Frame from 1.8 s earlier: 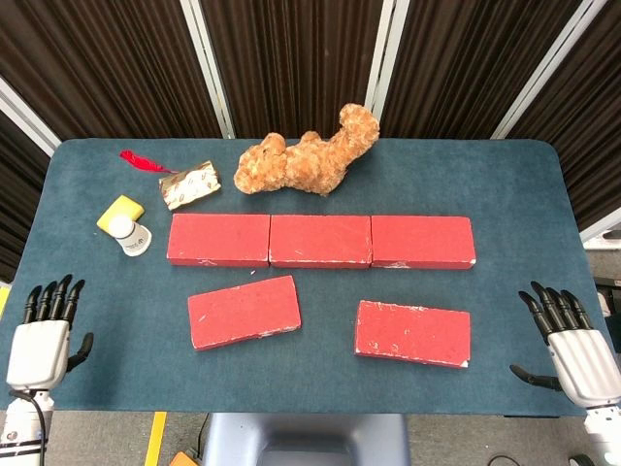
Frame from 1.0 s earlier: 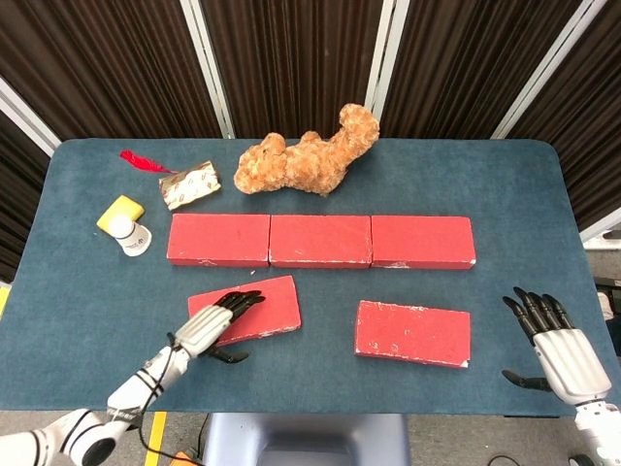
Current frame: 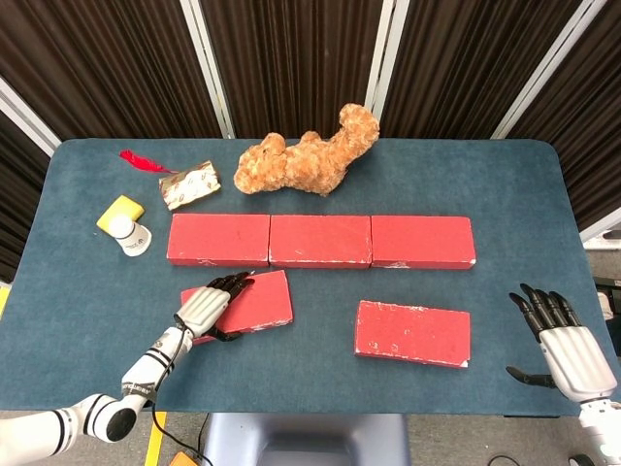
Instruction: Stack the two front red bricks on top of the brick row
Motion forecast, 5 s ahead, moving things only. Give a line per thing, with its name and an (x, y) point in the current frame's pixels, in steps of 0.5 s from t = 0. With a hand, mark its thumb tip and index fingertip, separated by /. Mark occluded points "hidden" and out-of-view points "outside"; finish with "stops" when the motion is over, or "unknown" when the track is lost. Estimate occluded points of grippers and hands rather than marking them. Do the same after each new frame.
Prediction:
red brick: (237, 307) (236, 303) (245, 245) (262, 229) (272, 235) (272, 235) (269, 234) (266, 233) (264, 234) stops
left robot hand: (241, 334)/(254, 281) (238, 332)/(254, 276) (246, 274)/(267, 220) (261, 258)/(283, 206) (270, 262)/(293, 212) (269, 262)/(293, 212) (267, 260)/(290, 211) (264, 259)/(286, 211) (262, 260)/(285, 212) stops
right robot hand: (506, 368)/(509, 293) (507, 368)/(510, 293) (514, 359)/(521, 286) (517, 353)/(526, 281) (520, 350)/(530, 279) stops

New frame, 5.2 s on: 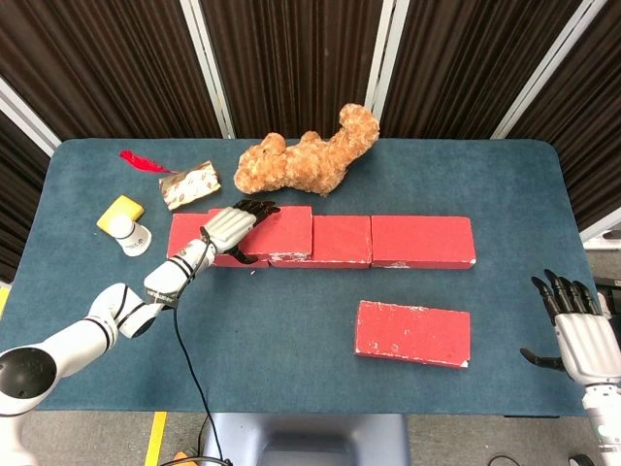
red brick: (412, 334) (412, 334) (412, 334) (413, 333) (410, 320) (391, 271) (374, 226) (371, 223) (368, 229) (363, 231) (362, 233)
left robot hand: (257, 258)/(279, 209) (233, 270)/(258, 219) (154, 311)/(161, 259) (137, 319)/(140, 267) (135, 319)/(137, 266) (133, 319)/(136, 267) (128, 316)/(130, 265) stops
right robot hand: (521, 349)/(532, 278) (501, 357)/(507, 285) (452, 368)/(444, 299) (422, 369)/(409, 305) (416, 350)/(406, 290) (401, 305)/(393, 241) (384, 258)/(371, 196) (384, 250)/(363, 194) (381, 253)/(359, 200) (373, 255)/(355, 202) (372, 257)/(354, 204)

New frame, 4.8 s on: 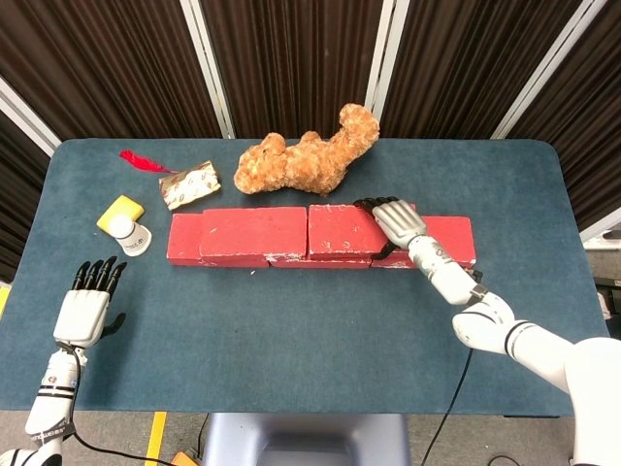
right robot hand: (372, 256)/(353, 203) (372, 259)/(354, 206) (371, 261)/(353, 206) (368, 261)/(350, 203) (370, 262)/(352, 204) (371, 261)/(353, 203) (404, 250)/(393, 203) (448, 239)/(442, 217) (426, 245)/(424, 230) (416, 245)/(413, 228) (421, 246)/(414, 224)

